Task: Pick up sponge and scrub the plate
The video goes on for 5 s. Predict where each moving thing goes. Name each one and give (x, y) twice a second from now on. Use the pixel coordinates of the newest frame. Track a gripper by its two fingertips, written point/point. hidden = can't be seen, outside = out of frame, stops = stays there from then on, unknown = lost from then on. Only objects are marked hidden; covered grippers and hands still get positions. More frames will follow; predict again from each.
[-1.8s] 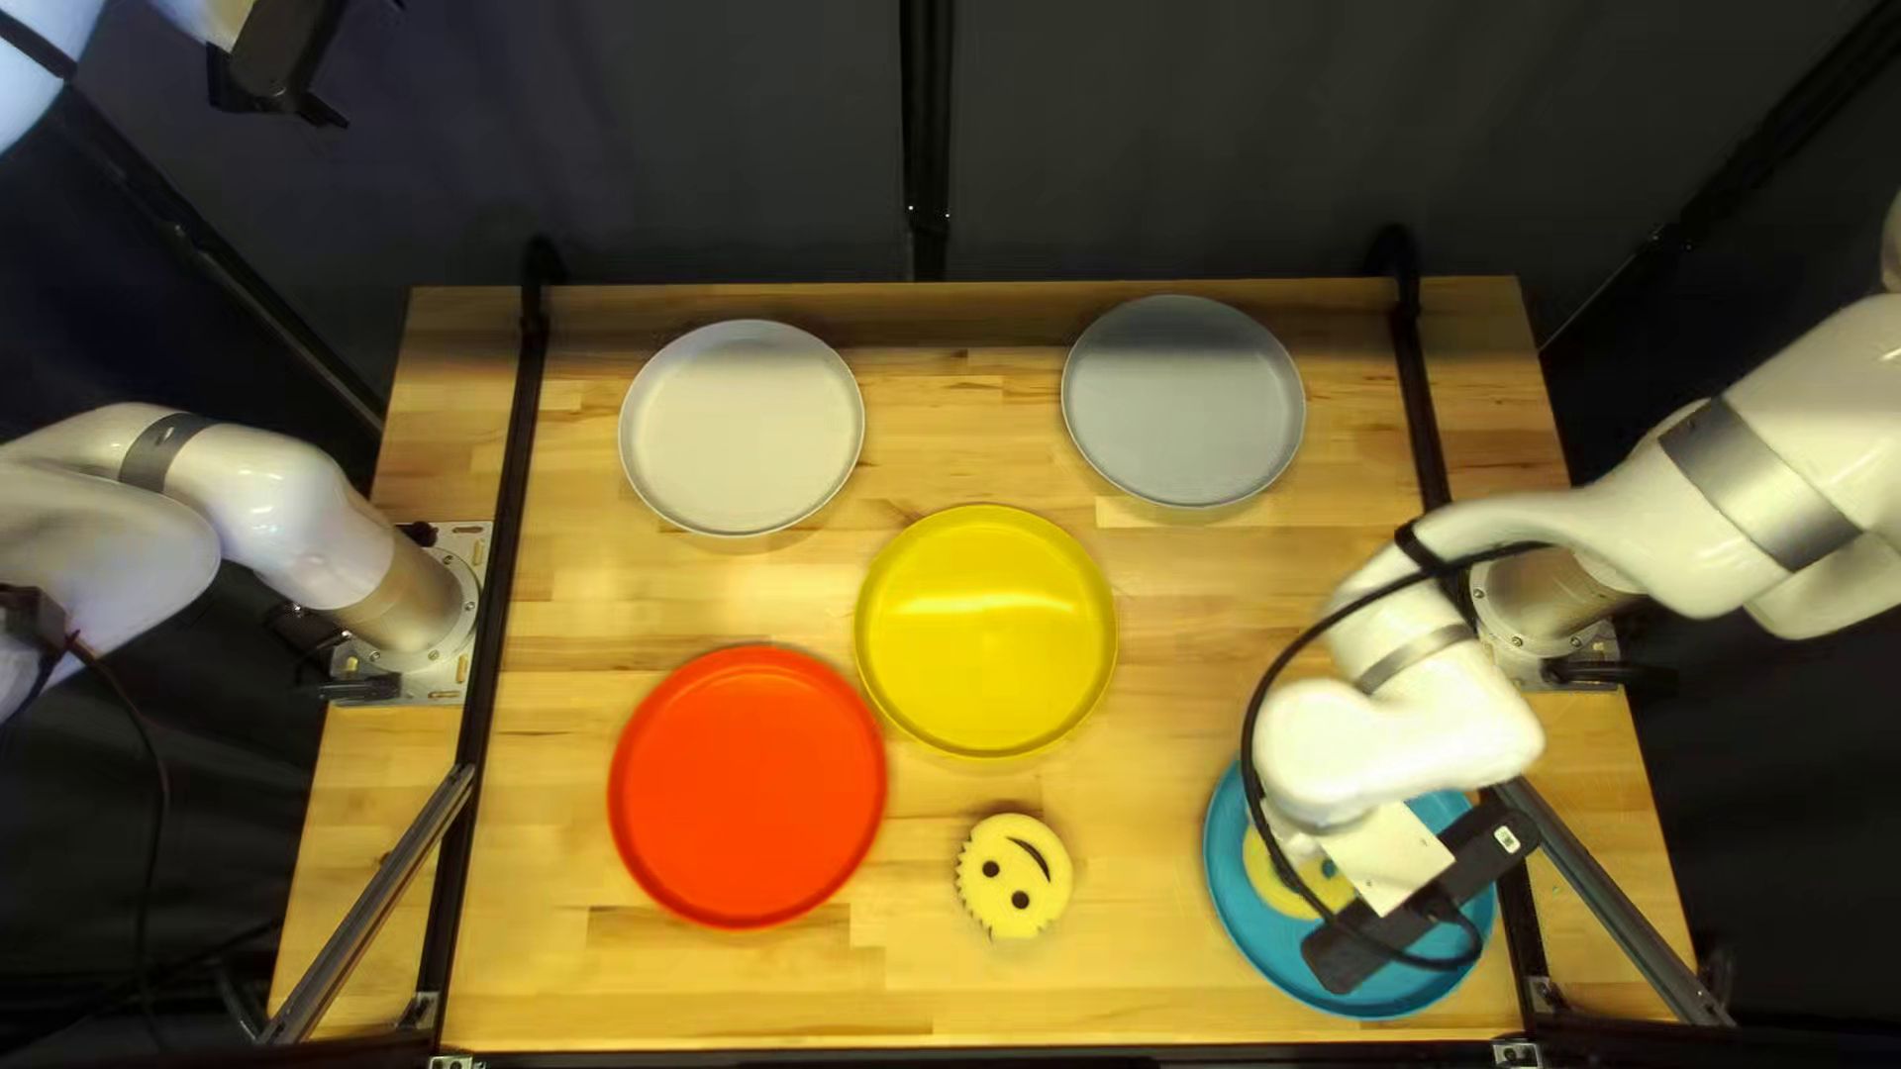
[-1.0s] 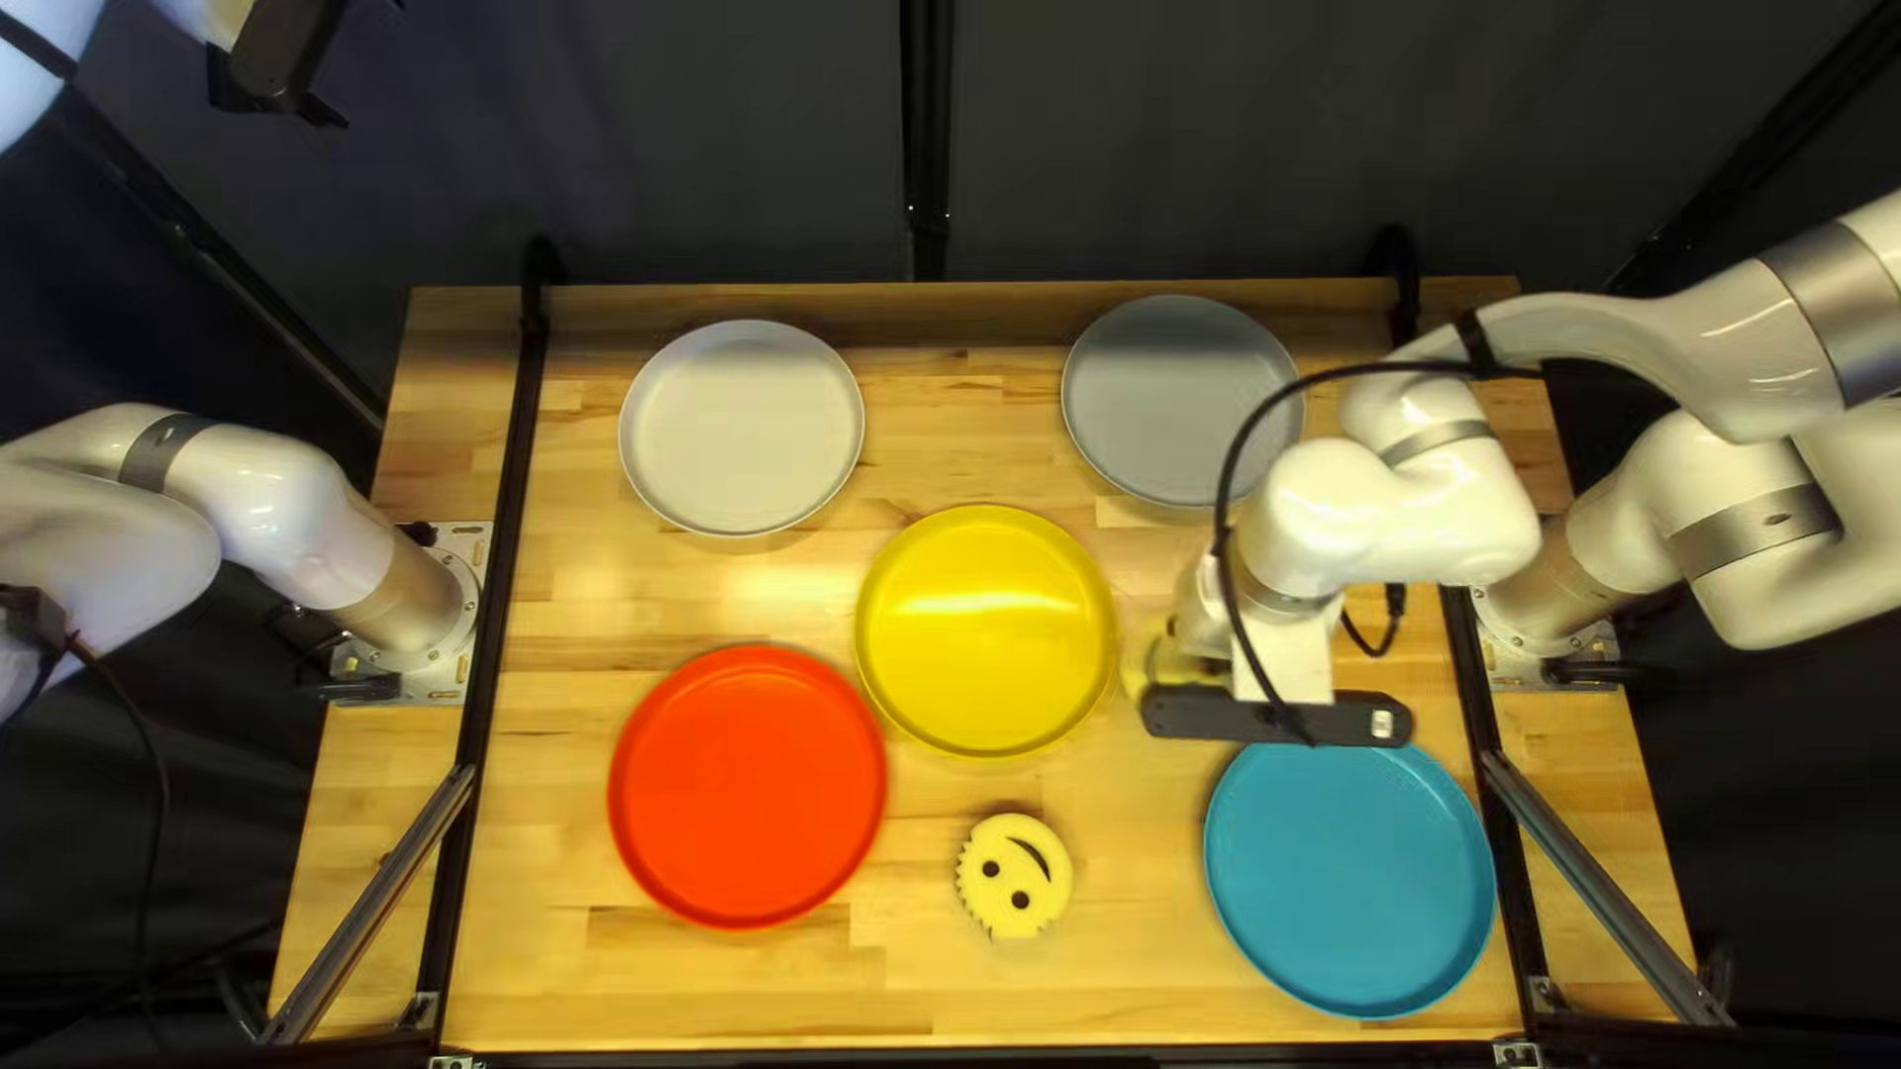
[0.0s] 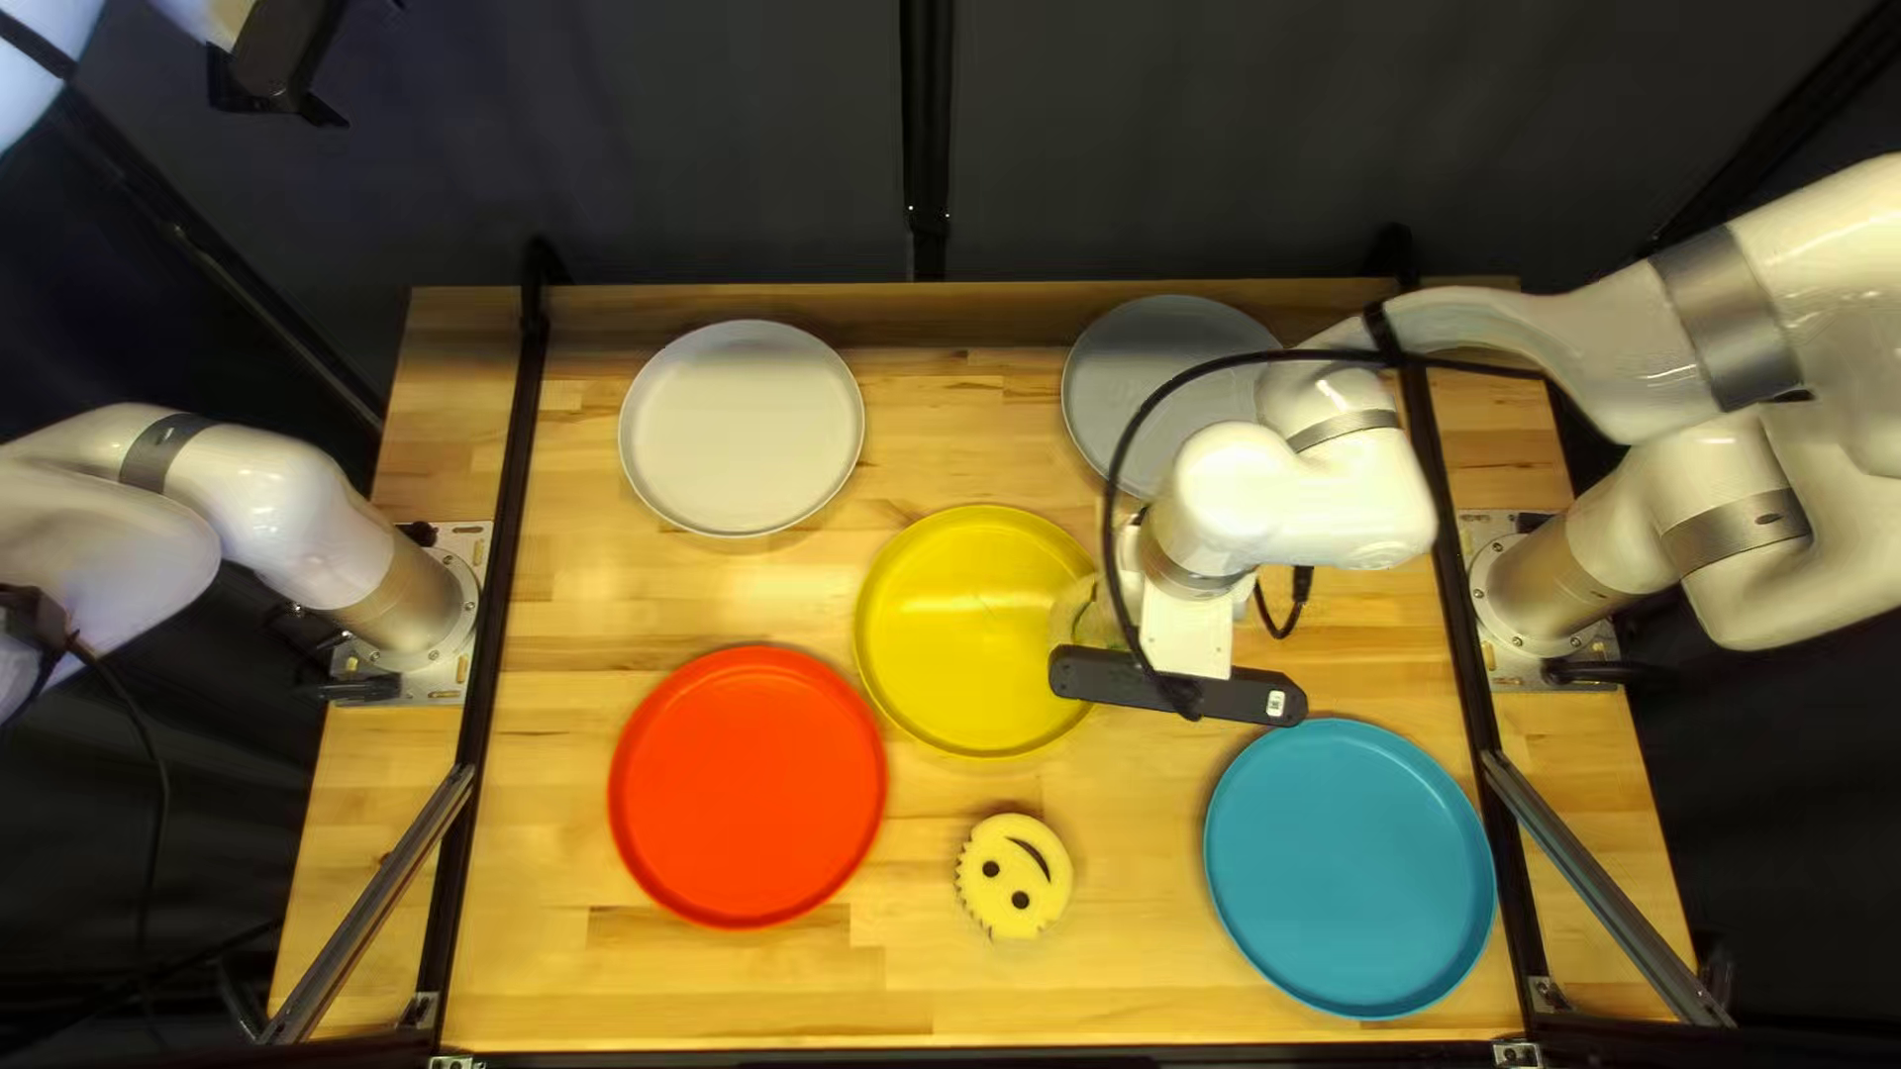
yellow and teal smiley sponge: (1102, 624) (1089, 633) (1075, 650) (1057, 656) (1025, 656) (977, 651) (963, 646) (1007, 637) (1040, 624) (1033, 612) (1026, 600)
robot's right gripper: (1152, 619)/(1152, 619) (1112, 634)/(1112, 634) (1101, 643)/(1101, 643) (1090, 651)/(1090, 651) (1050, 645)/(1050, 645) (995, 634)/(995, 634) (960, 627)/(960, 627) (1036, 620)/(1036, 620) (1087, 608)/(1087, 608) (1041, 597)/(1041, 597) (990, 574)/(990, 574)

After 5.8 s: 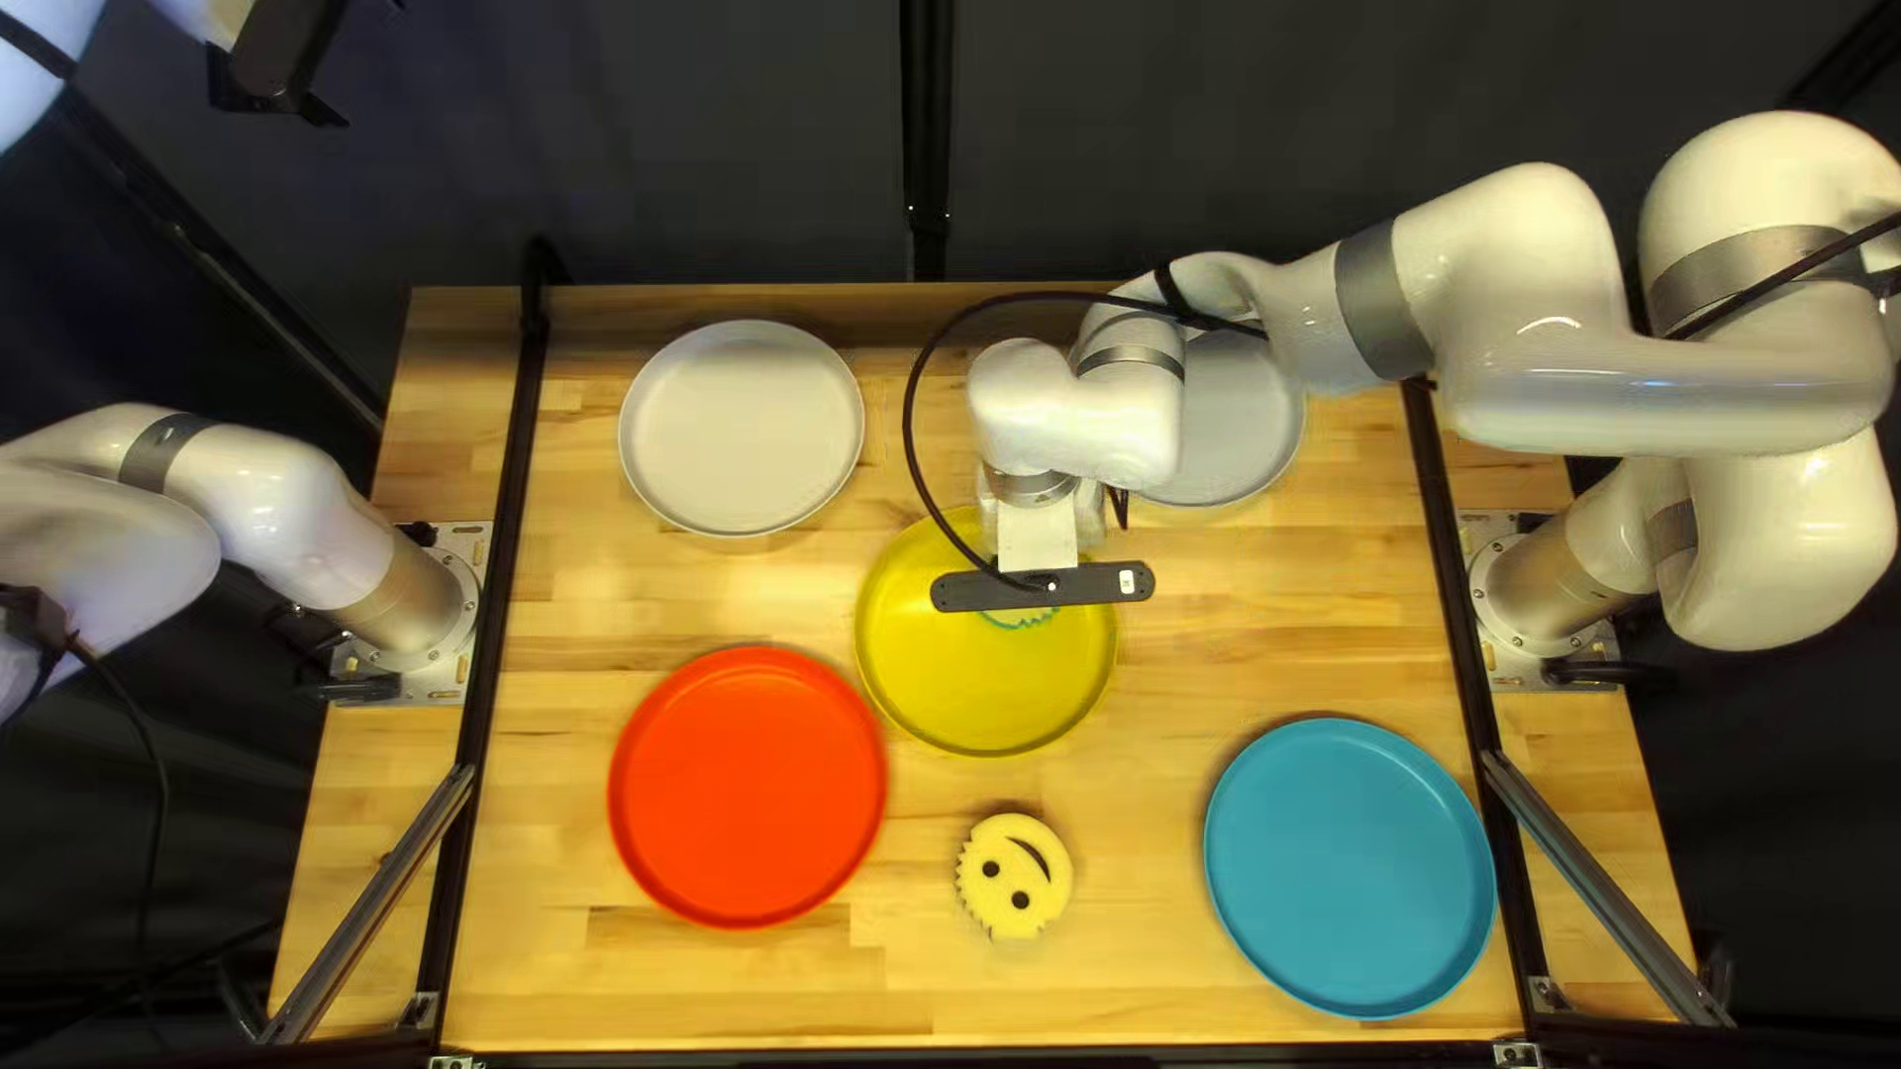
yellow and teal smiley sponge: (1016, 582) (1022, 582) (998, 580) (1007, 621) (1011, 647) (990, 639) (964, 606) (1002, 617) (1037, 630) (1025, 569) (997, 485)
robot's right gripper: (1054, 559)/(1054, 559) (1061, 560)/(1061, 560) (1016, 548)/(1016, 548) (1023, 603)/(1023, 603) (1047, 648)/(1047, 648) (1013, 626)/(1013, 626) (984, 581)/(984, 581) (1030, 601)/(1030, 601) (1073, 632)/(1073, 632) (1035, 555)/(1035, 555) (1000, 439)/(1000, 439)

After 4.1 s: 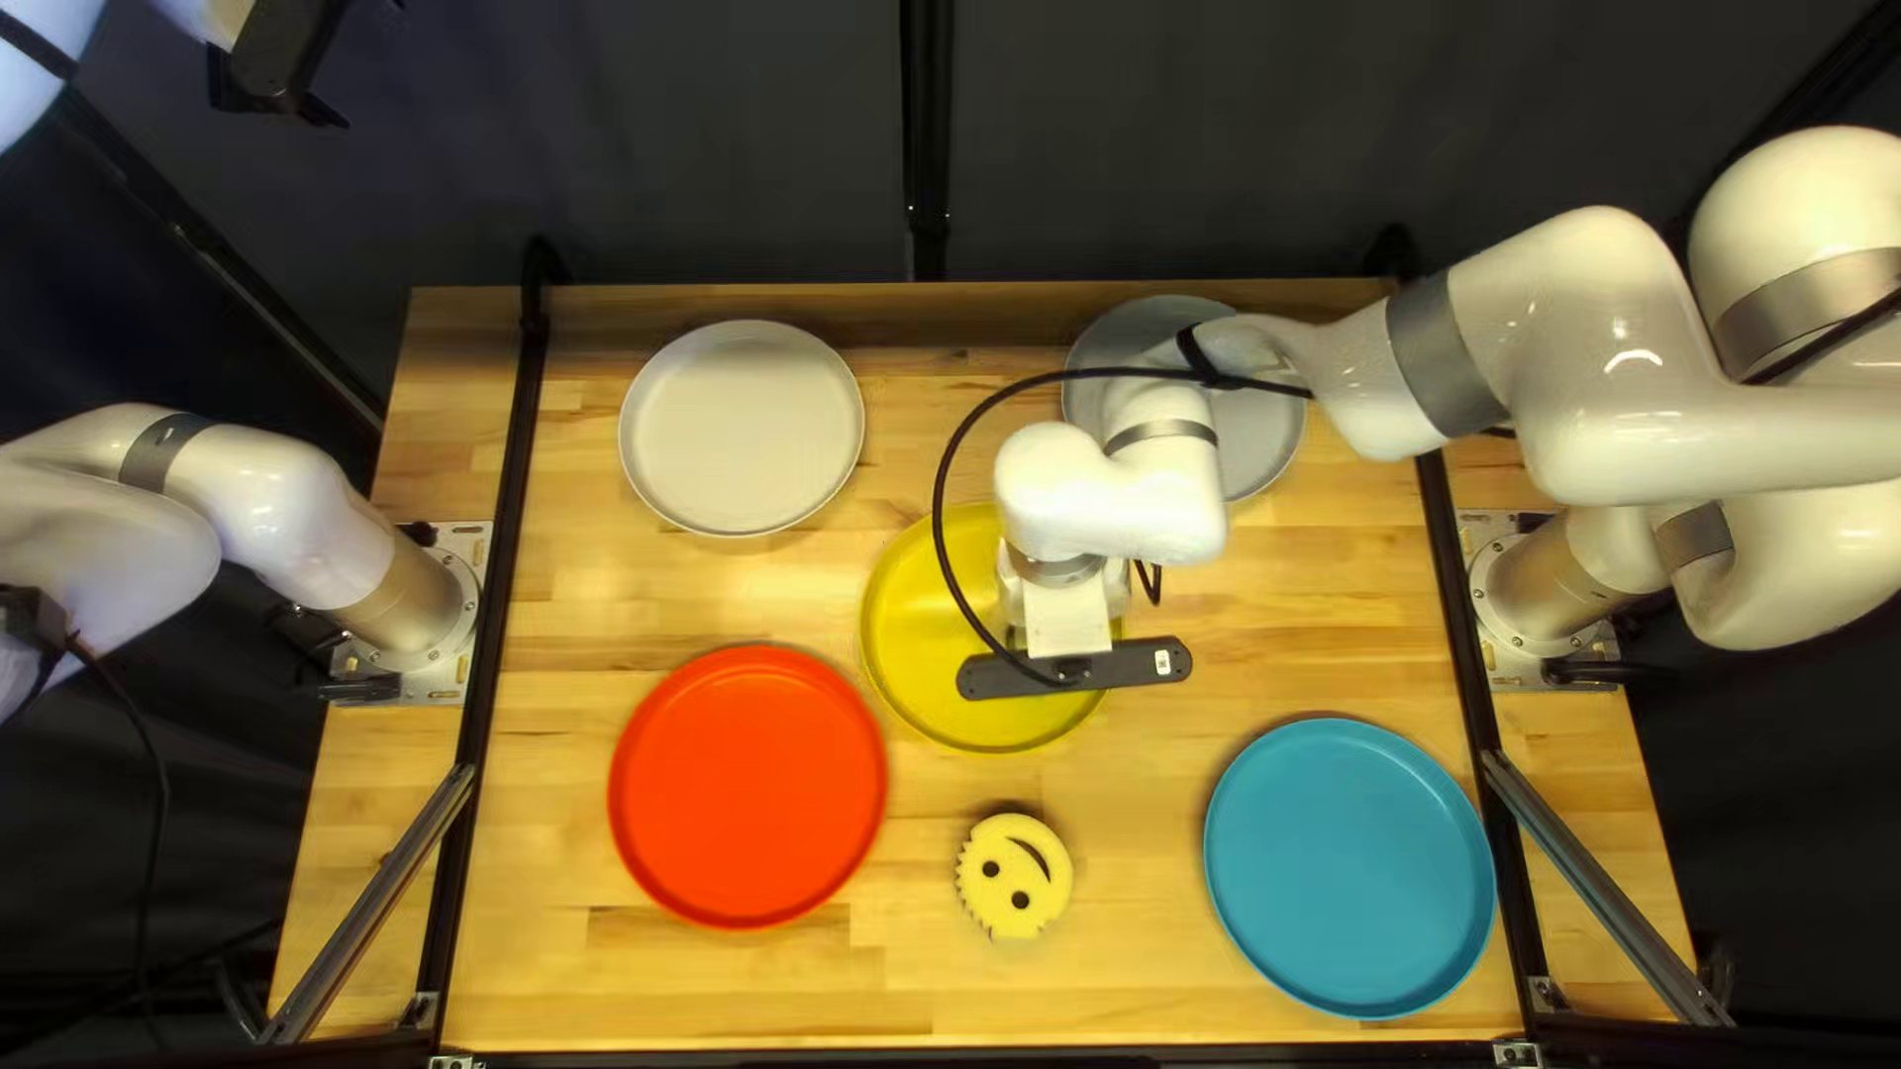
yellow and teal smiley sponge: (1046, 633) (1018, 549) (991, 465) (963, 380) stops
robot's right gripper: (1073, 624)/(1073, 624) (1022, 528)/(1022, 528) (998, 424)/(998, 424) (997, 374)/(997, 374) (1049, 381)/(966, 352) (1100, 364)/(1013, 329) (1193, 297)/(1113, 246) (1296, 218)/(1231, 155) (1415, 151)/(1355, 76) (1577, 97)/(1519, 11) (1641, 92)/outside

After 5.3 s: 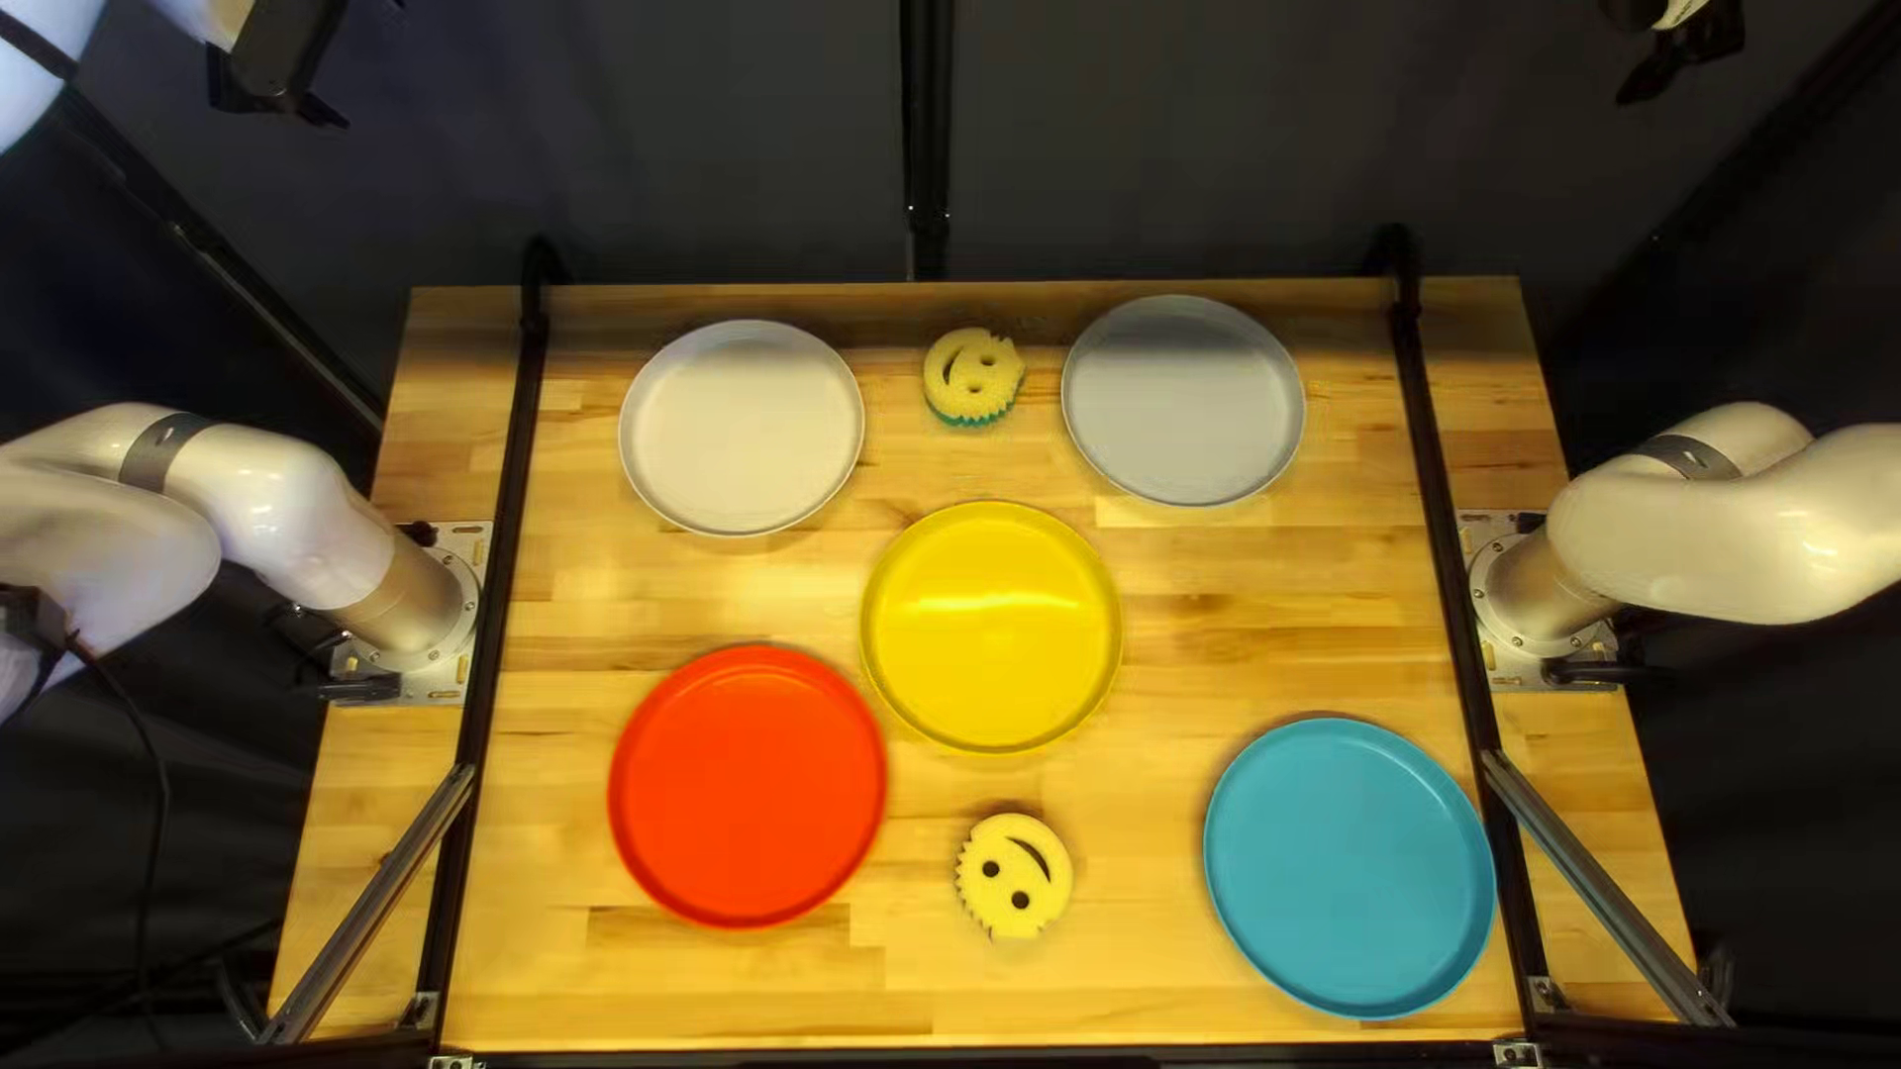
robot's left gripper: (380, 6)/(325, 115) (380, 6)/(325, 115) (463, 52)/(403, 156) (695, 219)/(624, 309) (815, 400)/(732, 477) (819, 418)/(736, 495) (969, 564)/(884, 636) (1036, 726)/(939, 784) (1049, 775)/(950, 828) (1096, 809)/(992, 846) (1090, 845)/(981, 865)

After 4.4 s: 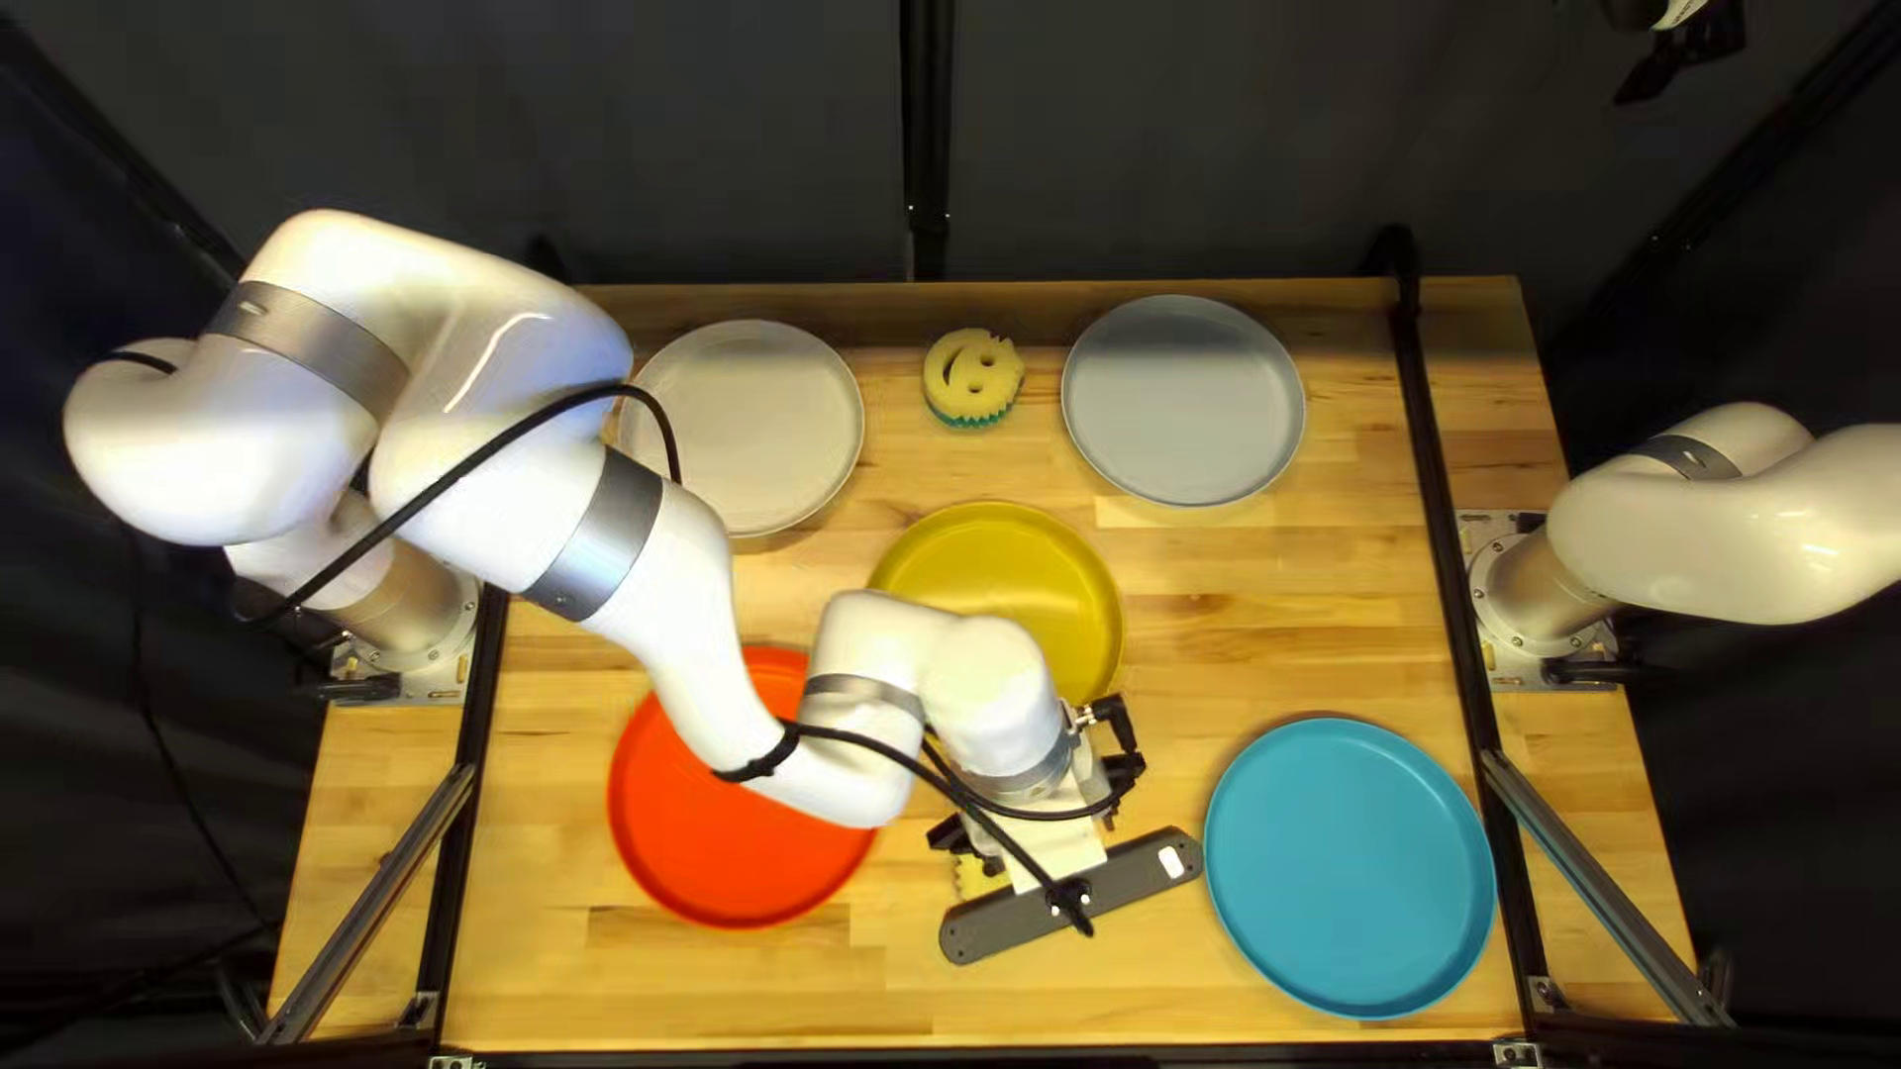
robot's left gripper: (1095, 808)/(991, 847) (1090, 833)/(982, 857) (1081, 875)/(971, 882) (1095, 868)/(989, 859) (1071, 844)/(967, 833) (1059, 833)/(951, 844) (1060, 861)/(956, 885) (1050, 885)/(948, 913) (1038, 876)/(939, 910) (990, 893)/(990, 893) (975, 886)/(975, 886)

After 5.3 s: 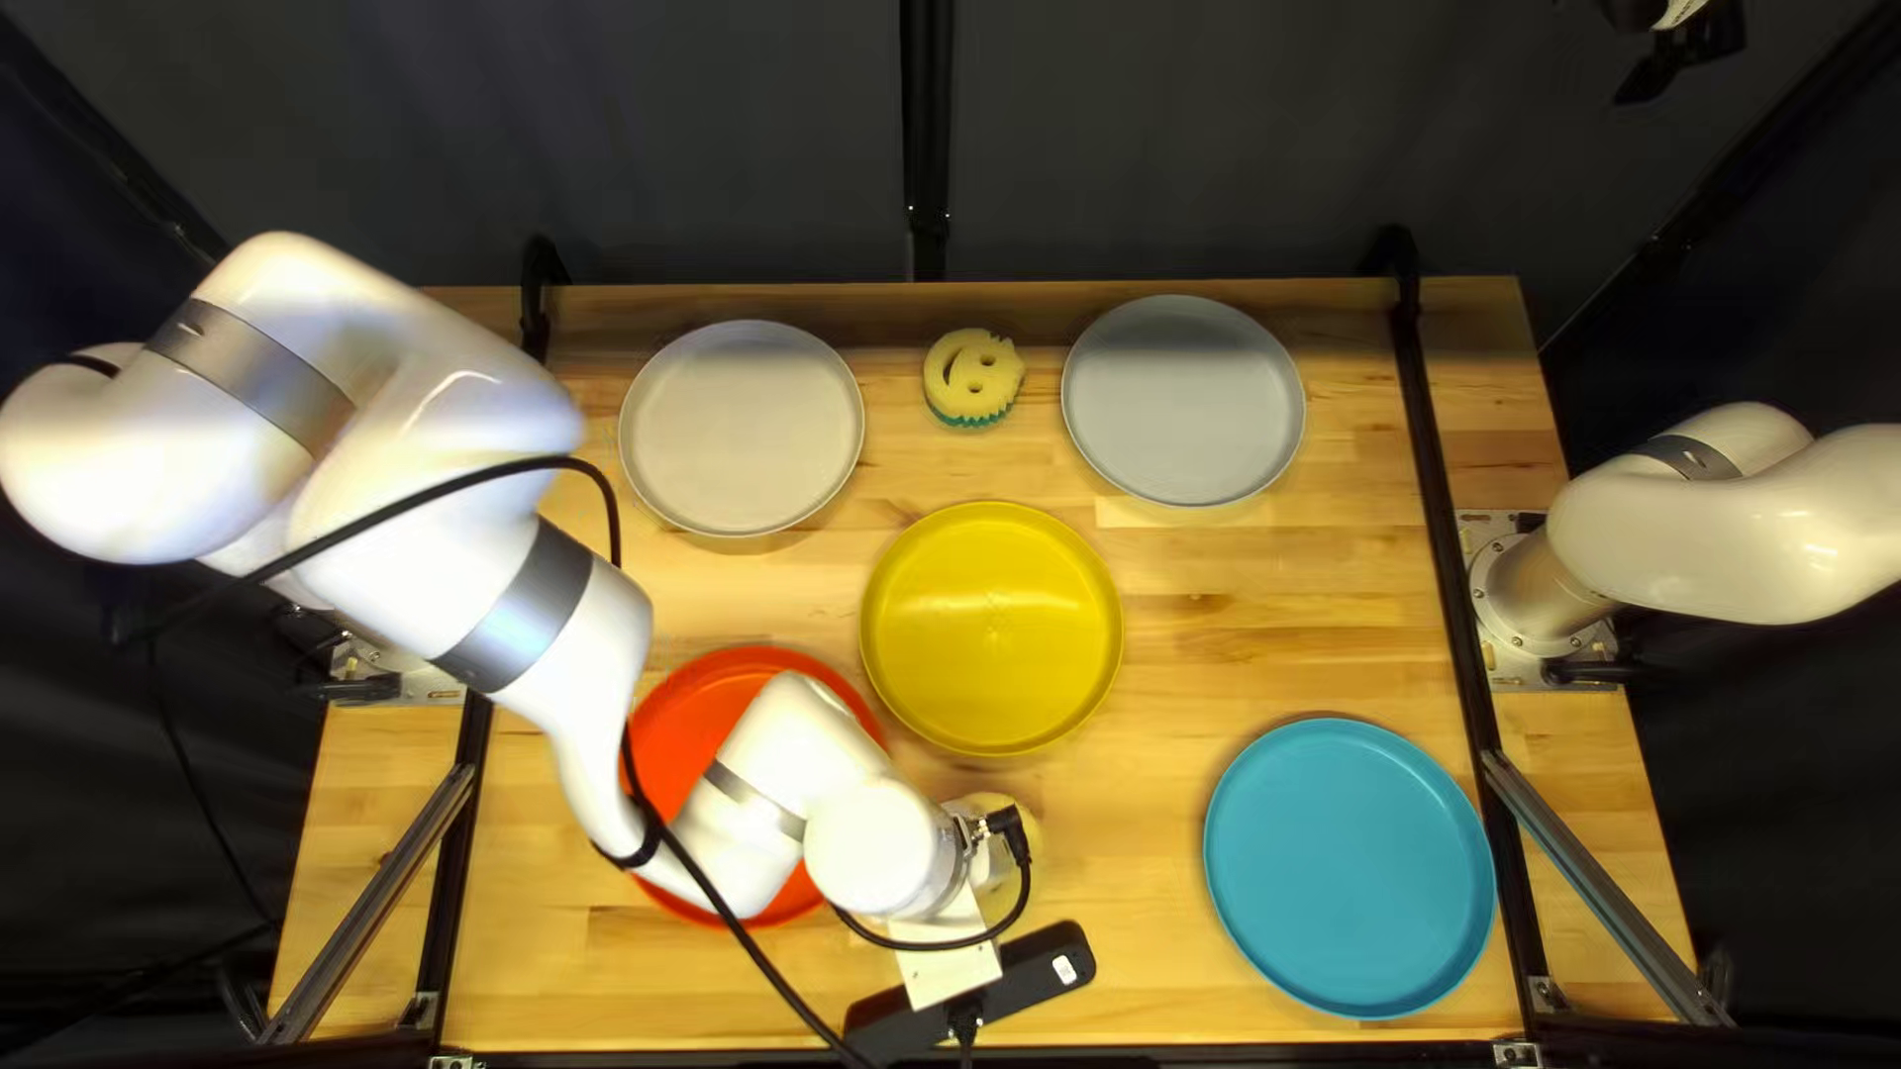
yellow and black smiley sponge: (983, 852) (894, 834) (829, 817) (808, 808) (801, 815) (784, 824) (727, 828) (684, 818) (725, 797) (765, 781) (728, 783)
robot's left gripper: (954, 873)/(954, 873) (855, 839)/(855, 839) (789, 827)/(789, 827) (769, 818)/(769, 818) (785, 817)/(785, 817) (750, 831)/(750, 831) (696, 839)/(696, 839) (632, 831)/(632, 831) (681, 806)/(681, 806) (754, 790)/(754, 790) (742, 785)/(742, 785)

